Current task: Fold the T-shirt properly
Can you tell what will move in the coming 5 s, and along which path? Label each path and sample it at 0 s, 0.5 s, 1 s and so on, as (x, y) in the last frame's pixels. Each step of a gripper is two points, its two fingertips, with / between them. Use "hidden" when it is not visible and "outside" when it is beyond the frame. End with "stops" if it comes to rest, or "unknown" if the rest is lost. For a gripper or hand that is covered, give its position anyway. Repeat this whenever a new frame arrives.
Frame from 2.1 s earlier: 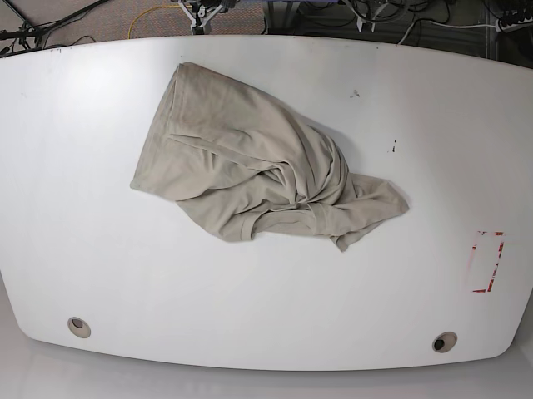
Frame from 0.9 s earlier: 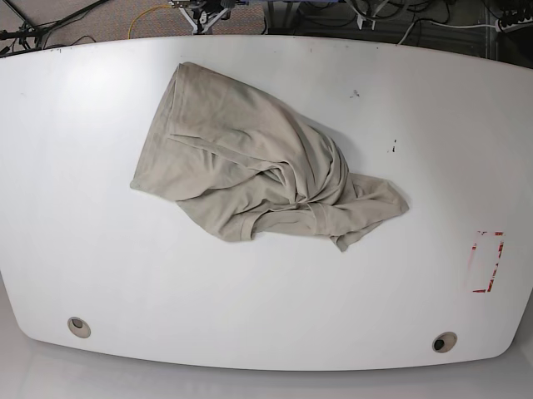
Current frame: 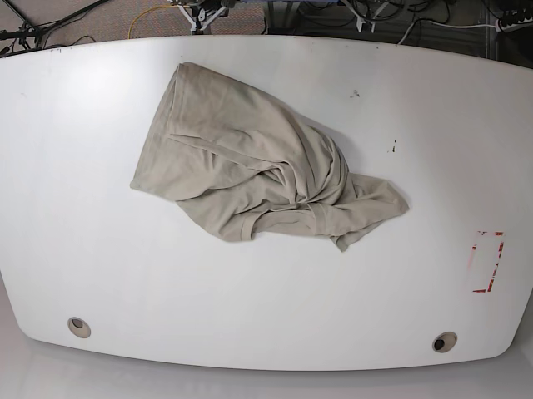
robot's left gripper: (362, 8)/(347, 7) (363, 10)/(347, 9) (363, 10)/(348, 9) (370, 9)/(354, 8) (371, 6)/(356, 5) (374, 1)/outside (381, 7)/(365, 5) (392, 4)/(376, 2) (398, 8)/(381, 5) (404, 2)/outside (410, 0)/outside
robot's right gripper: (223, 15)/(218, 15) (221, 17)/(213, 17) (221, 17)/(216, 17) (214, 8)/(209, 8) (213, 8)/(208, 8) (207, 6)/(202, 6) outside outside outside outside outside

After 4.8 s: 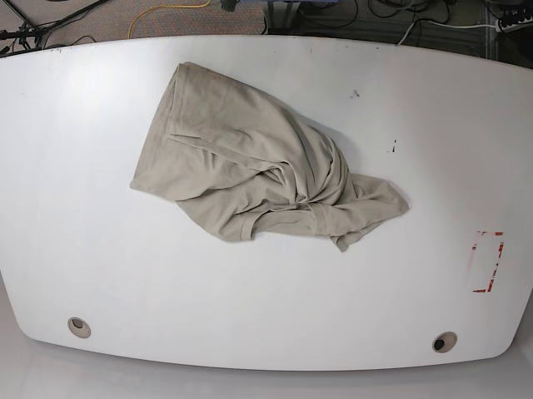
robot's left gripper: outside (412, 4)/(391, 0) (418, 15)/(393, 10) (422, 19)/(399, 15) (438, 32)/(414, 30) (440, 44)/(416, 42) (446, 68)/(422, 65) (455, 83)/(428, 82) (469, 96)/(443, 96) (467, 101)/(441, 101) (469, 112)/(442, 112)
robot's right gripper: outside outside outside outside outside outside (149, 17)/(143, 18) (148, 53)/(142, 54) (149, 65)/(143, 66) (149, 81)/(143, 82) (145, 121)/(139, 121)

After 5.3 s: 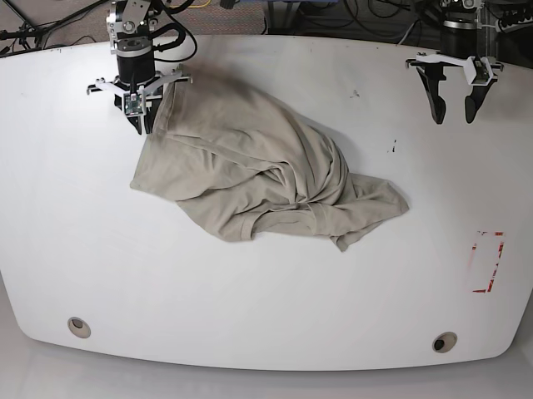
robot's left gripper: (470, 124)/(443, 124) (467, 124)/(432, 126) (468, 120)/(432, 121) (467, 126)/(430, 127) (467, 127)/(431, 129) stops
robot's right gripper: (145, 132)/(139, 132) (148, 149)/(133, 150) (168, 173)/(136, 179) (165, 187)/(132, 194) (170, 217)/(134, 226) (156, 235)/(123, 238) (177, 233)/(146, 238) (168, 218)/(138, 223) (182, 217)/(151, 226) (190, 210)/(159, 220) (188, 215)/(155, 224)

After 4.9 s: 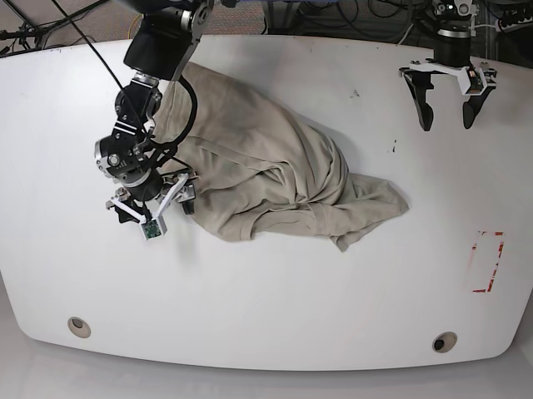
robot's right gripper: (186, 217)/(152, 226) (198, 202)/(166, 212) (214, 202)/(181, 214) (216, 205)/(185, 215) (231, 200)/(200, 213) (235, 203)/(206, 216) (222, 211)/(218, 212) (210, 217)/(210, 217) (205, 214)/(204, 215) (205, 230)/(186, 240) (216, 252)/(188, 266)

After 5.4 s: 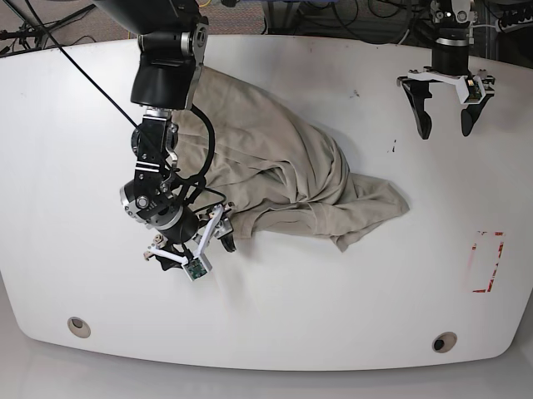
beige T-shirt: (257, 161) (257, 161) (257, 161) (256, 159) (255, 157) (254, 155) (254, 155) (254, 155) (254, 155) (252, 170) (248, 191)
robot's left gripper: (466, 138)/(429, 141) (463, 139)/(426, 142) (464, 140)/(428, 143) (471, 138)/(435, 141) (470, 140)/(434, 142) (471, 141)/(434, 144) (471, 142)/(434, 144) (471, 142)/(434, 145) (471, 142)/(434, 145) (456, 138)/(420, 138) (420, 134)/(386, 126)
robot's right gripper: (227, 253)/(197, 268) (232, 237)/(208, 248) (227, 234)/(203, 245) (234, 204)/(211, 215) (233, 205)/(209, 216) (223, 216)/(198, 228) (225, 228)/(201, 239) (232, 225)/(209, 234) (230, 223)/(220, 227) (223, 230)/(221, 231) (247, 292)/(245, 293)

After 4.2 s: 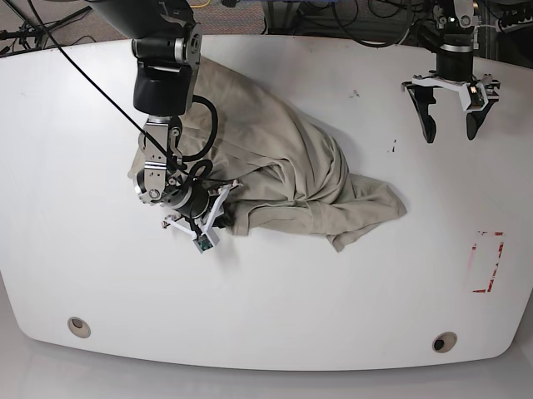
beige T-shirt: (254, 155) (251, 177) (247, 198) (255, 224) (287, 256) (319, 288) (353, 295) (344, 293) (341, 295) (342, 299) (338, 304)
robot's left gripper: (471, 142)/(434, 145) (443, 143)/(408, 141) (411, 135)/(377, 124) (393, 131)/(360, 118) (378, 131)/(346, 117) (375, 135)/(342, 120) (375, 135)/(343, 120) (368, 158)/(335, 147) (342, 170)/(310, 161) (332, 189)/(301, 182) (308, 200)/(278, 191)
robot's right gripper: (227, 224)/(226, 225) (230, 251)/(228, 252) (249, 315)/(247, 317) (277, 397)/outside outside outside outside outside outside outside outside

